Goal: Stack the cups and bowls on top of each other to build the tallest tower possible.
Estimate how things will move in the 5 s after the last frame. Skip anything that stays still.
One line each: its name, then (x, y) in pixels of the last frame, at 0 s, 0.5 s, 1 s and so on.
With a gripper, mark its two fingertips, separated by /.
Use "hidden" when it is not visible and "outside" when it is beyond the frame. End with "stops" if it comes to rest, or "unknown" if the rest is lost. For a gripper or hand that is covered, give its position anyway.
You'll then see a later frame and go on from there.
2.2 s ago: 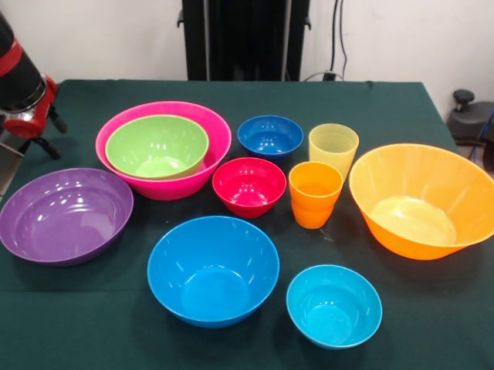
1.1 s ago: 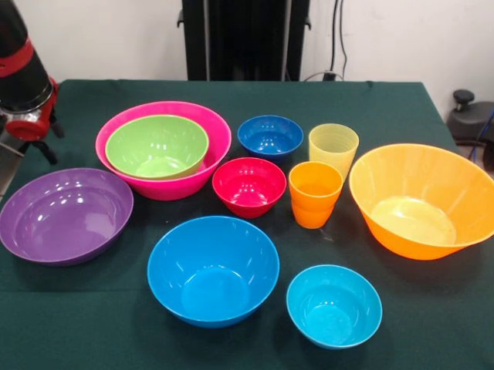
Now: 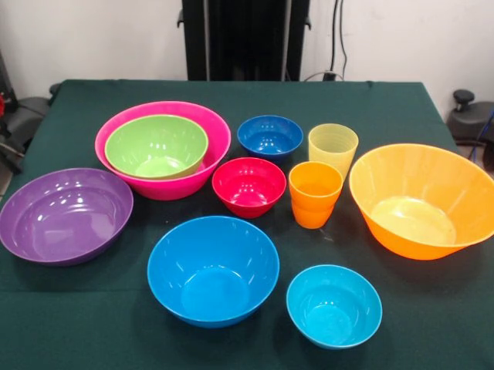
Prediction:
gripper: (25, 152)/(22, 167) (24, 156)/(21, 168) (20, 164)/(15, 176) (15, 175)/(7, 185) (15, 166)/(3, 174) (22, 158)/(8, 165) (35, 155)/(21, 160) (54, 149)/(41, 155) (68, 147)/(57, 152) (81, 166)/(73, 171) (86, 171)/(80, 177)

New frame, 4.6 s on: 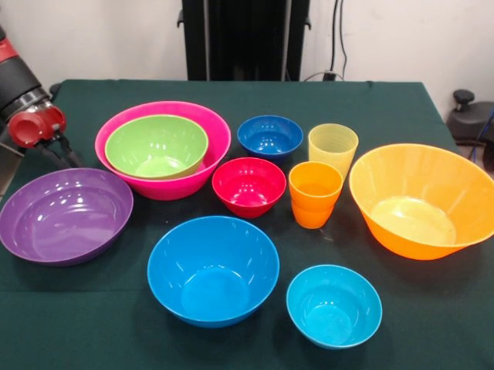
gripper: (86, 169)/(79, 175) (84, 171)/(78, 176) (81, 171)/(76, 177) (74, 170)/(71, 176) (54, 163)/(51, 170) (28, 153)/(26, 160) (19, 150)/(17, 157) (41, 159)/(42, 168) (63, 162)/(67, 171) (63, 151)/(67, 159) (61, 150)/(65, 158)

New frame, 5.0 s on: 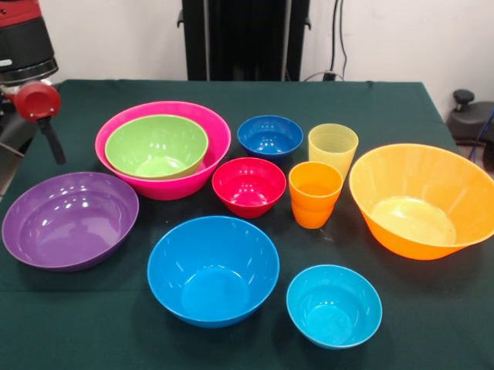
purple bowl: (70, 221) (70, 221) (70, 221) (70, 221) (70, 221) (70, 221) (67, 222) (70, 227) (74, 231) stops
gripper: (61, 150)/(65, 158) (70, 153)/(73, 162) (77, 156)/(78, 164) (83, 157)/(82, 166) (63, 154)/(55, 160) (68, 157)/(59, 163) (87, 170)/(74, 175) (88, 175)/(74, 179) (84, 182)/(69, 184) (55, 175)/(38, 174) (36, 171)/(19, 166)

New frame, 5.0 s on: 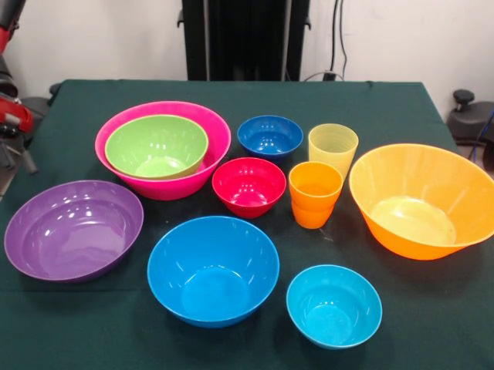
purple bowl: (74, 231) (74, 231) (74, 231) (74, 231) (74, 231) (75, 239) (76, 245) (71, 245) (54, 248) (43, 243) (15, 185)
gripper: (36, 171)/(19, 166) (33, 170)/(16, 165) (39, 173)/(23, 168) (50, 176)/(34, 172) (64, 182)/(48, 177) (73, 188)/(59, 184) (81, 208)/(68, 205) (79, 221)/(67, 220) (73, 231)/(73, 231) (71, 230)/(71, 230) outside

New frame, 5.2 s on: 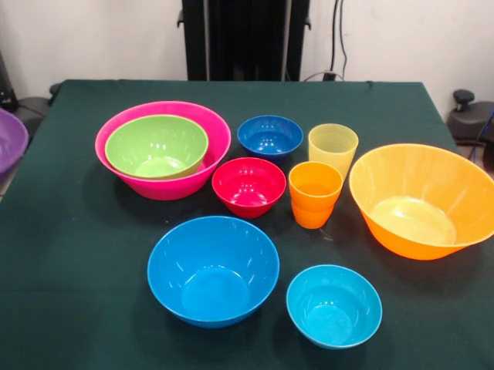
purple bowl: (2, 149) hidden hidden (2, 50) (8, 35) (14, 32) (52, 63) (81, 85) (89, 86) (102, 79) (126, 70)
gripper: outside outside outside (2, 22)/(2, 22) (31, 5)/(31, 5) outside (97, 41)/(97, 41) (135, 65)/(135, 65) (127, 62)/(127, 62) (142, 57)/(142, 57) (163, 43)/(163, 43)

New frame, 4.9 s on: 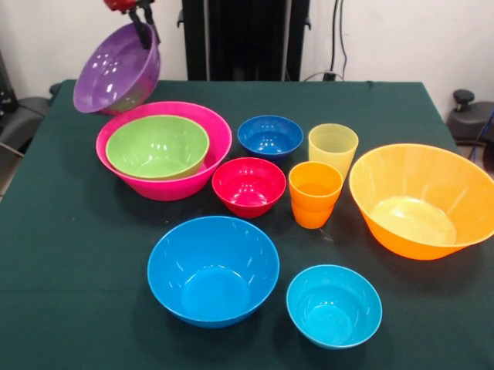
purple bowl: (117, 70) (152, 71) (159, 75) (131, 92) (127, 103) (132, 105) (159, 107) (166, 107) (162, 111) (163, 117) (159, 124)
gripper: (156, 45)/(156, 45) (198, 49)/(198, 49) (194, 57)/(194, 57) (161, 76)/(161, 76) (156, 89)/(156, 89) (169, 88)/(169, 88) (199, 88)/(199, 88) (207, 86)/(207, 86) (200, 91)/(200, 91) (199, 97)/(199, 97) (197, 103)/(197, 103)

